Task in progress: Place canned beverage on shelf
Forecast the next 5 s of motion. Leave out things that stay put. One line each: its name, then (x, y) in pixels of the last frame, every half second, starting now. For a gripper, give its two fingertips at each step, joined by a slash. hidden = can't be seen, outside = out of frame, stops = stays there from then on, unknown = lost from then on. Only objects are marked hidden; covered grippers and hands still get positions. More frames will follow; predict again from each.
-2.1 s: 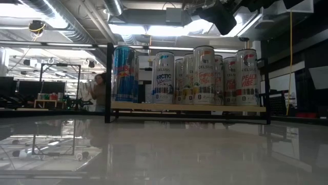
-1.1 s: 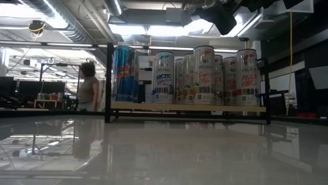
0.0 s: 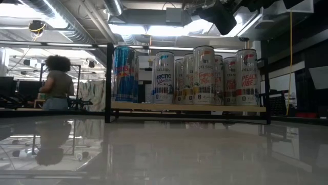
Celsius Arctic Vibe can: hidden hidden hidden (33, 72) (26, 71) (29, 71) (47, 74) (51, 73) stops
robot's left gripper: outside outside (67, 52)/(47, 36) (59, 54)/(20, 46) (58, 52)/(9, 41) (58, 52)/(8, 41) (74, 52)/(35, 46) (76, 51)/(38, 43) (74, 51)/(34, 42) (75, 51)/(32, 41) (75, 46)/(29, 31)
robot's right gripper: outside/(200, 15) outside/(200, 15) outside/(200, 15) outside/(200, 15) outside/(200, 15) outside/(200, 15) outside/(200, 15) outside/(200, 15) outside/(200, 15) outside/(200, 15) outside

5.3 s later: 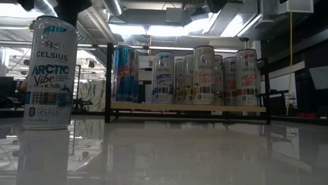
Celsius Arctic Vibe can: (50, 73) (50, 73) (50, 73) (50, 73) (50, 73) (50, 73) (50, 73) (50, 73) (50, 73) (87, 35) (157, 1)
robot's left gripper: (72, 33)/(32, 11) (55, 15)/outside (51, 10)/outside (39, 7)/outside (28, 1)/outside (29, 1)/outside (31, 1)/outside (32, 1)/outside (35, 1)/outside (37, 1)/outside (44, 2)/outside
robot's right gripper: outside outside outside outside outside outside/(53, 22) (40, 15)/(55, 34) (42, 24)/(56, 41) (44, 25)/(54, 36) outside/(86, 5) outside

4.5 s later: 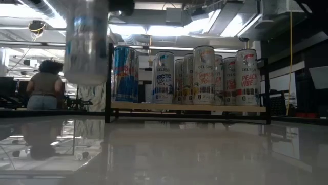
Celsius Arctic Vibe can: (87, 35) (157, 1) (166, 33) (171, 58) (170, 68) (171, 71) (172, 73) stops
robot's left gripper: (37, 1)/outside (44, 2)/outside (52, 1)/outside (54, 1)/outside stops
robot's right gripper: outside/(86, 5) outside outside/(168, 9) (164, 34)/(167, 42) (165, 48)/(168, 53) (165, 52)/(169, 56) (166, 53)/(170, 57) (166, 53)/(170, 57) (166, 54)/(170, 58) (165, 53)/(171, 58) (174, 34)/(176, 44)

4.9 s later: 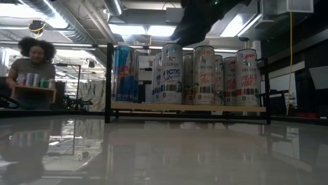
robot's left gripper: outside (20, 0)/outside outside outside outside outside outside outside outside outside (122, 63)/(127, 43)
robot's right gripper: (170, 39)/(174, 48) (183, 13)/(183, 29) outside/(183, 14) outside outside outside stops

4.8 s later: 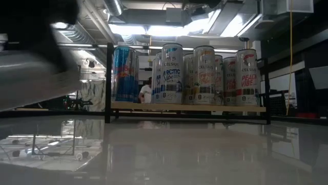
Celsius Peach Vibe can: (23, 80) (98, 59) (174, 38) (198, 53) (198, 75) (199, 77) (195, 79) stops
robot's left gripper: (63, 89)/(67, 74) (173, 22)/outside (198, 19)/outside (212, 32)/(217, 12) (208, 52)/(219, 38) (207, 53)/(220, 36) (207, 46)/(220, 27) (207, 31)/(219, 8) outside outside (146, 27)/(142, 7)
robot's right gripper: outside outside outside outside outside outside outside outside outside outside (247, 26)/(224, 42)

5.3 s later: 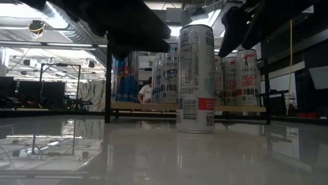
robot's left gripper: (168, 48)/(169, 37) (180, 54)/(182, 46) (177, 60)/(181, 54) (169, 66)/(173, 62) (173, 50)/(175, 41) (178, 46)/(182, 38) (180, 52)/(184, 45) (179, 54)/(183, 50) (176, 53)/(180, 49) (173, 38)/(176, 32) (162, 35)/(164, 29)
robot's right gripper: (242, 49)/(220, 57) (233, 36)/(212, 52) (247, 25)/(216, 50) (284, 7)/(227, 46) (242, 48)/(218, 57) (230, 39)/(207, 51) (249, 33)/(216, 53) (268, 3)/(219, 43) outside/(228, 36) outside outside/(188, 3)

